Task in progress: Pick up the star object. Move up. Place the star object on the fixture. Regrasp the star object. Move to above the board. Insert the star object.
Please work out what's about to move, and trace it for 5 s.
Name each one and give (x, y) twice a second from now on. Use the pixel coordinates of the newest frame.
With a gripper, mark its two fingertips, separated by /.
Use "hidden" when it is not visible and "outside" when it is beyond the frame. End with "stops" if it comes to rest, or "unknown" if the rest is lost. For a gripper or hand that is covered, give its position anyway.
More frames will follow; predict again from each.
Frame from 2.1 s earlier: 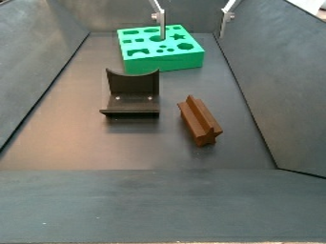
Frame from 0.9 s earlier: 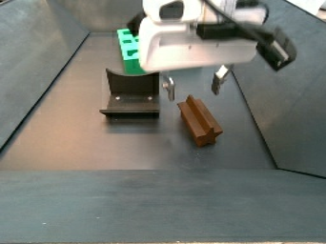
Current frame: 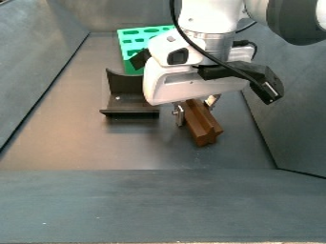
brown star-shaped peg: (200, 120) (198, 118) (197, 113) (198, 100) (201, 81) (200, 58) (197, 33) (167, 30) (145, 29) (127, 28) (127, 24)
gripper: (184, 122)/(199, 119) (181, 120)/(196, 116) (180, 119)/(195, 116) (181, 103)/(197, 100) (182, 86)/(199, 84) (184, 60)/(203, 57) (179, 39)/(199, 39) (153, 36)/(174, 38) (133, 36)/(153, 39) (117, 29)/(137, 31) (119, 24)/(139, 26)

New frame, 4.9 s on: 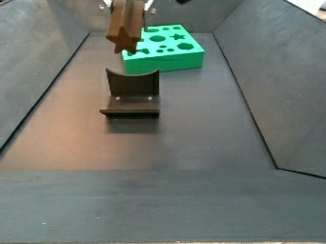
brown star-shaped peg: (126, 24) (129, 24) (131, 38) (131, 56) (131, 77) (130, 85) stops
gripper: (118, 25)/(138, 27) (121, 22)/(140, 23) (122, 27)/(141, 27) (123, 58)/(141, 58) (122, 78)/(139, 78) (116, 79)/(146, 79) (108, 61)/(146, 62) (103, 33)/(145, 33) (106, 4)/(149, 4) (106, 8)/(148, 6) (106, 10)/(149, 7)

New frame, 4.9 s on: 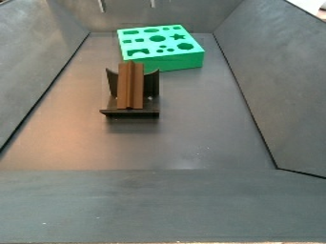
brown star-shaped peg: (130, 85) (130, 85) (130, 85) (130, 85) (130, 85) (130, 85) (132, 85) (133, 84) (127, 59) (121, 34) (116, 15)
gripper: (106, 10)/(149, 6) (106, 10)/(150, 7) (107, 8)/(152, 7) (106, 6)/(152, 4) (109, 19)/(153, 15) (114, 52)/(155, 48) (116, 75)/(154, 72) (126, 82)/(142, 81) (121, 64)/(139, 62) (112, 34)/(133, 33) (104, 0)/(127, 0)

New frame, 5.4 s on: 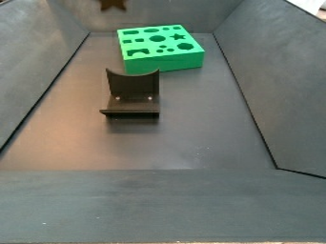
brown star-shaped peg: (112, 1) hidden hidden hidden hidden hidden hidden (179, 4) (178, 12) (178, 17) (179, 19)
gripper: outside outside outside outside outside outside outside outside (174, 5)/(185, 7) (174, 11)/(185, 13) (176, 12)/(187, 14)

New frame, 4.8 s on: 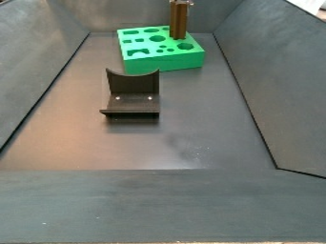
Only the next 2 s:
brown star-shaped peg: (179, 19) (180, 19) (183, 20) (184, 22) (184, 26)
gripper: (175, 13)/(185, 15) (176, 12)/(187, 14) (180, 13)/(191, 15) (177, 13)/(188, 15) (180, 19)/(191, 21)

